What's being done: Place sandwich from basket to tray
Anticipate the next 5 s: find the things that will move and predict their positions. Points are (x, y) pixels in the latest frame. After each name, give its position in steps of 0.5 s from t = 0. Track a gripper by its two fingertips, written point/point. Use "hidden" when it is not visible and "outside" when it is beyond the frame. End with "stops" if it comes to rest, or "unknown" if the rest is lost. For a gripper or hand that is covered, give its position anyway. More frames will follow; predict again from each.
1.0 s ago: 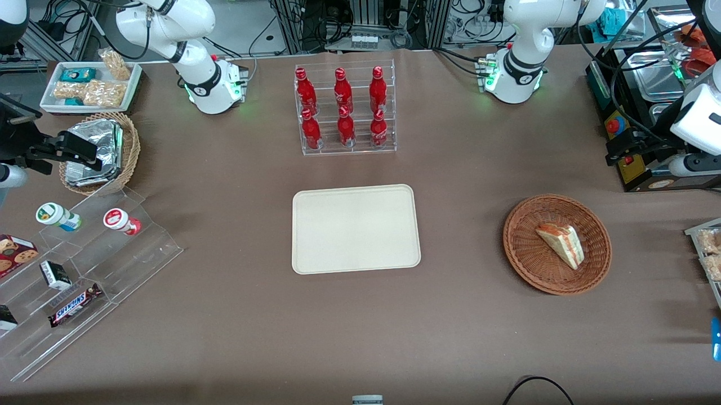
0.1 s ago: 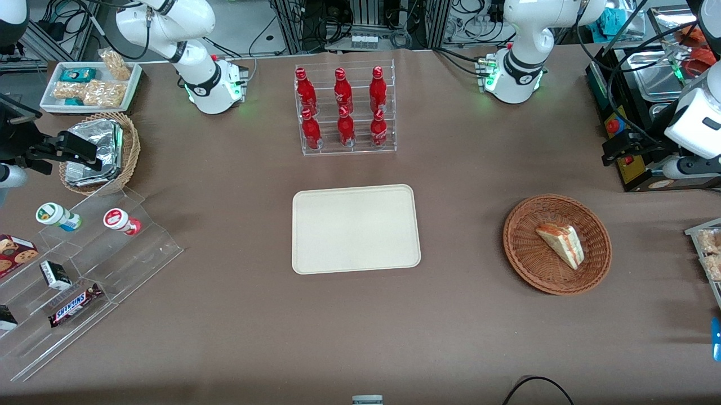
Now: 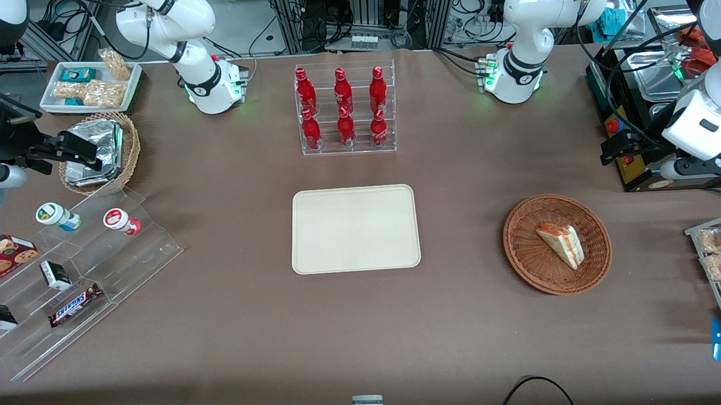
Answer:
triangular sandwich: (562, 244) (562, 244) (562, 244) (562, 244) (562, 244) (555, 242) (519, 237) (457, 232) (396, 227) (357, 224) (357, 224)
gripper: (604, 161)/(649, 157) (585, 181)/(625, 177) (566, 223)/(601, 219) (566, 237)/(592, 222) (558, 247)/(575, 225) (558, 234)/(564, 226) (511, 226)/(516, 225) (417, 218)/(422, 217) (362, 209)/(366, 208) (355, 211)/(359, 211) (346, 213)/(365, 209)

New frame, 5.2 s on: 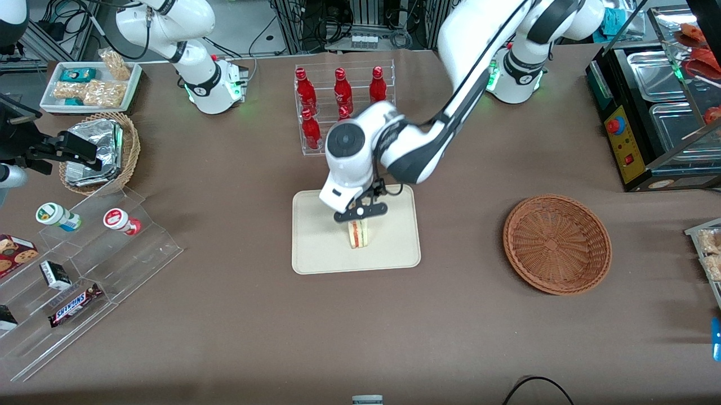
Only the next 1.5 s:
gripper: (344, 205)/(374, 199) (395, 204)/(429, 193) (466, 203)/(503, 197) (531, 179)/(572, 177)

